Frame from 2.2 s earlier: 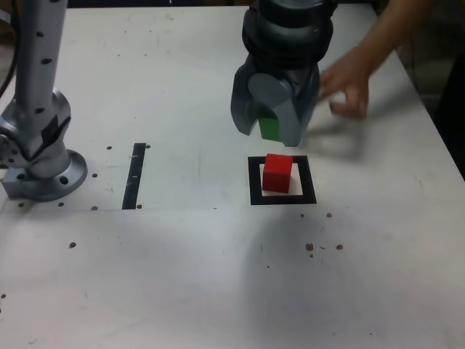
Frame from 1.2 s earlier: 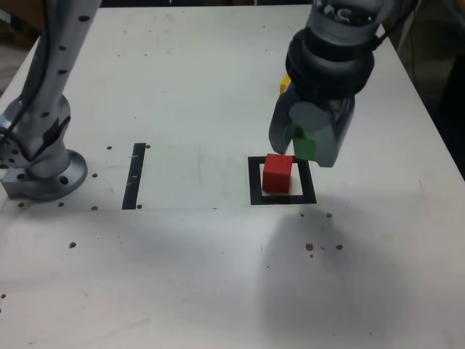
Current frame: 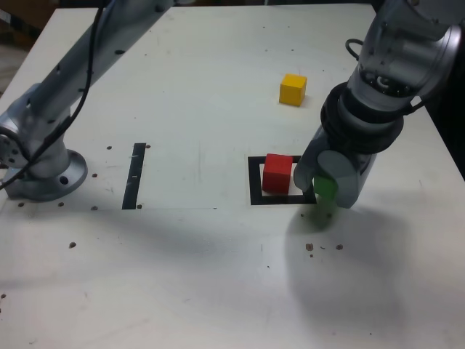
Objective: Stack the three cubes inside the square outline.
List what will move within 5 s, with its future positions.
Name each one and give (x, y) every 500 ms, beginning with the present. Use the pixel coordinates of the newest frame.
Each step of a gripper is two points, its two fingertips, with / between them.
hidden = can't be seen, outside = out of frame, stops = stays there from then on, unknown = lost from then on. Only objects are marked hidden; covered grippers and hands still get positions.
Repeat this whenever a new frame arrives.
green cube: (331, 180) (336, 191) stops
yellow cube: (293, 90) (293, 90) (293, 90) (293, 90) (293, 90) (292, 91) (292, 92) (287, 104) (279, 122) (273, 138) (276, 141)
gripper: (347, 201)/(316, 184) (373, 215)/(312, 180) (329, 106)/(269, 80) (305, 77)/(254, 59) (311, 104)/(266, 86) (299, 103)/(274, 93) (294, 106)/(280, 101) (285, 101)/(280, 99) (283, 103)/(276, 100) (268, 156)/(260, 154) (267, 162)/(259, 159)

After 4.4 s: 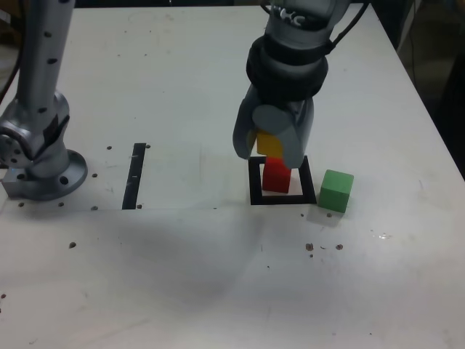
yellow cube: (272, 137) (275, 141) (278, 144) (278, 149) (278, 153) (272, 155) stops
gripper: (266, 154)/(258, 151) (270, 163)/(262, 161) (272, 160)/(264, 158) (274, 165)/(266, 163) (286, 174)/(265, 168) (313, 180)/(254, 161) (305, 140)/(237, 118) (379, 169)/(302, 139) (382, 208)/(314, 174) (372, 214)/(313, 183) (358, 211)/(318, 191)

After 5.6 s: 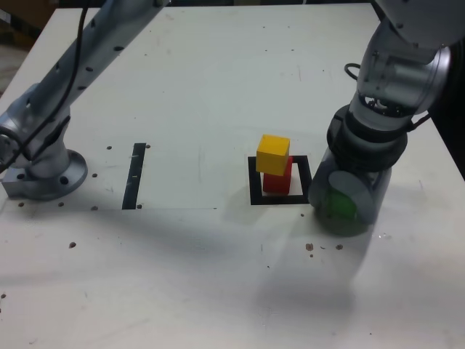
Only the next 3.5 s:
green cube: (344, 198) (339, 177) (304, 108) (274, 111) (275, 130) (274, 134) (270, 132) (270, 132)
gripper: (339, 205)/(331, 202) (337, 183)/(335, 182) (292, 101)/(291, 101) (265, 118)/(263, 118) (267, 137)/(265, 137) (296, 154)/(262, 143) (315, 144)/(248, 122) (259, 78)/(188, 66)

